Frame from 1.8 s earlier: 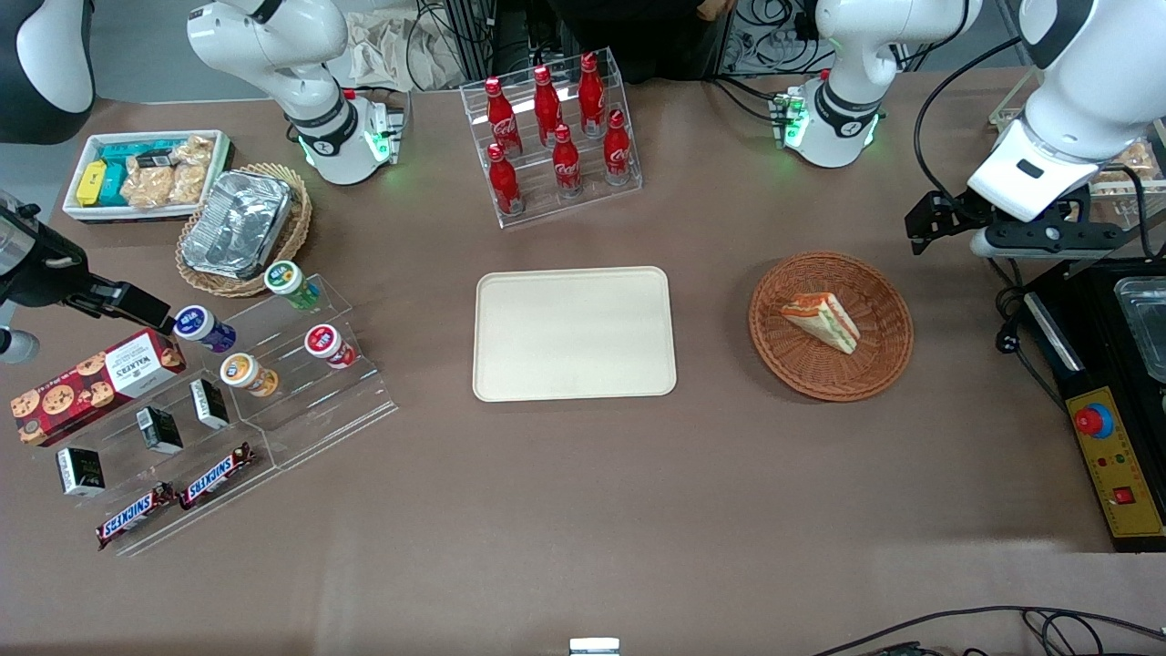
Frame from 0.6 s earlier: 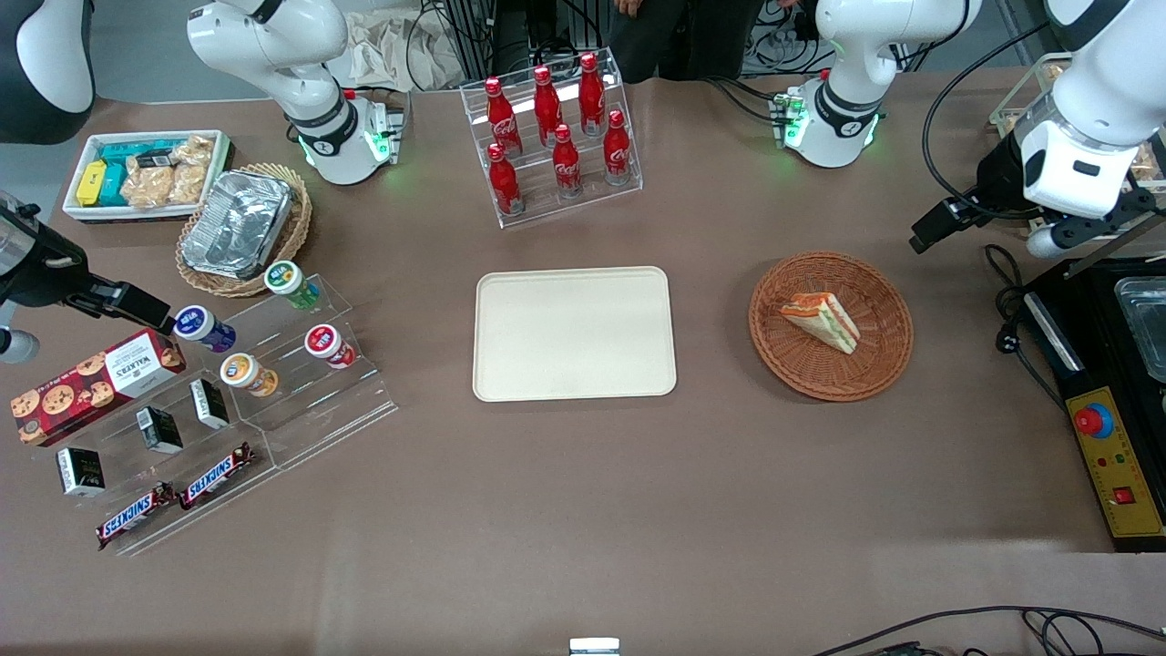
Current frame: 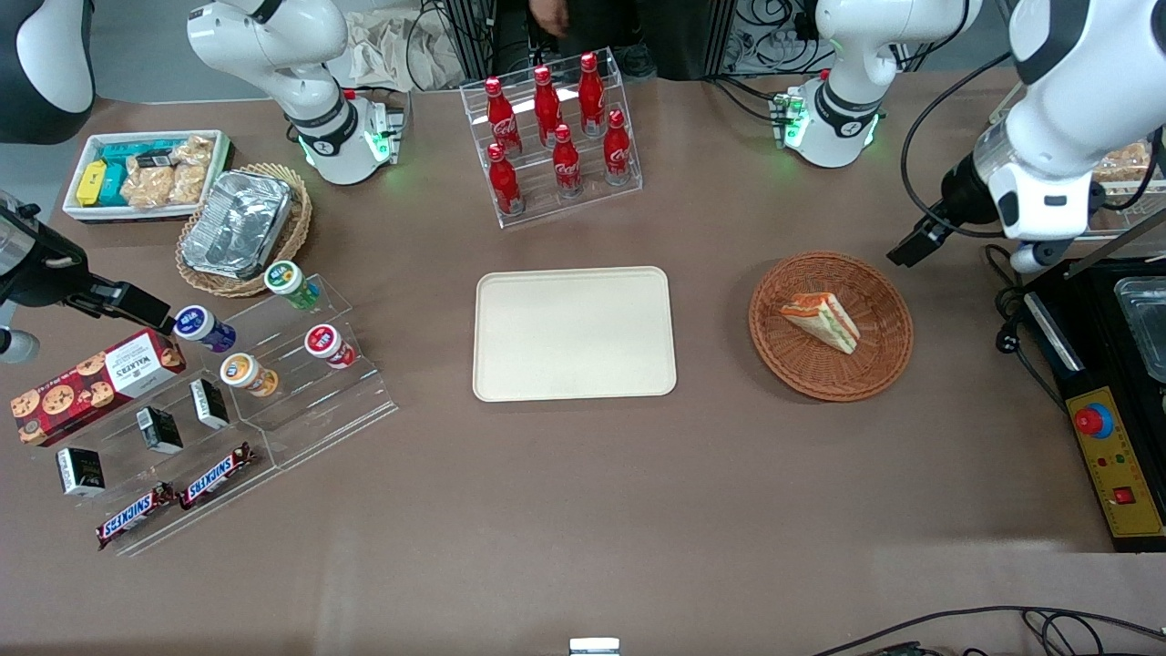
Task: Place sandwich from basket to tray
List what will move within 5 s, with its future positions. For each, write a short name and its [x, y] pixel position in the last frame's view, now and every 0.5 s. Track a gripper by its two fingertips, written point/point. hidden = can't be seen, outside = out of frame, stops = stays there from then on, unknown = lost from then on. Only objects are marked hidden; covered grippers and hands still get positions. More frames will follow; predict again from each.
gripper: [896, 260]/[933, 218] [869, 297]/[895, 250] [838, 332]/[858, 288] [818, 341]/[838, 298] [813, 338]/[831, 298] [813, 344]/[832, 304] [820, 340]/[843, 296] [843, 305]/[868, 258] [834, 313]/[857, 269] [817, 331]/[838, 291] [808, 339]/[830, 302]

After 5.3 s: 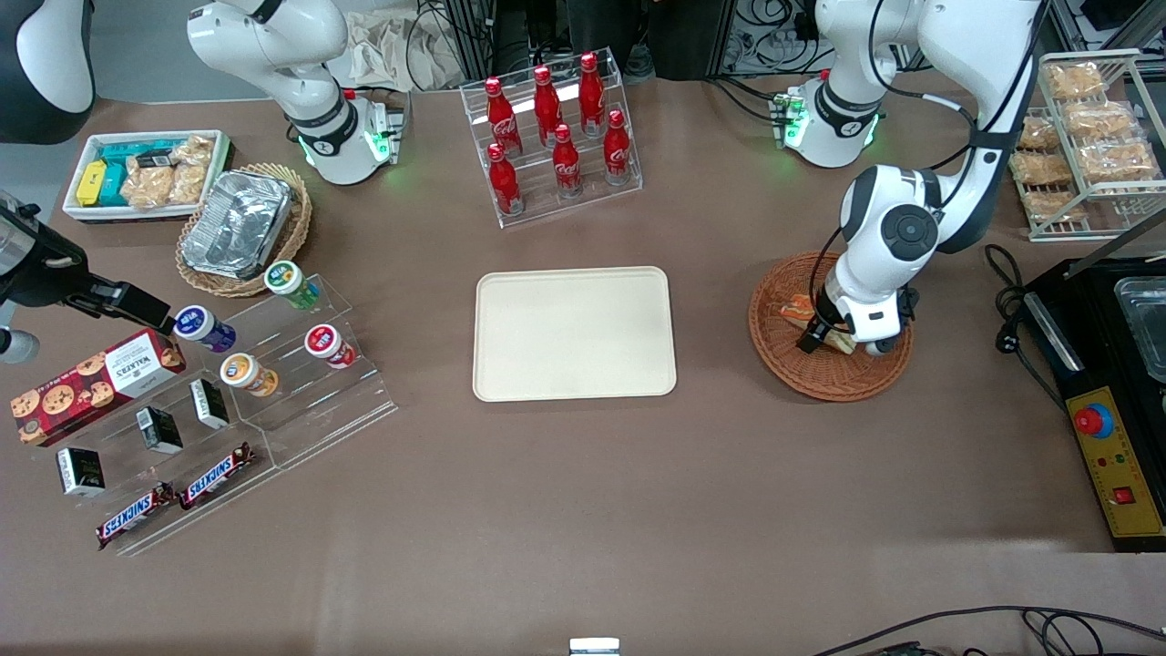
wrapped triangular sandwich: [822, 324] [818, 326] [819, 318] [821, 309] [807, 299] [724, 283] [681, 306] [661, 323] [652, 325] stops
gripper: [805, 344]/[826, 307] [808, 337]/[818, 319] [818, 334]/[825, 324] [834, 306]/[843, 298] [788, 282]/[800, 278] [707, 250]/[720, 249] [670, 281]/[681, 282] [648, 305]/[658, 306] [639, 313]/[649, 314] [626, 314]/[661, 318] [676, 310]/[734, 306]

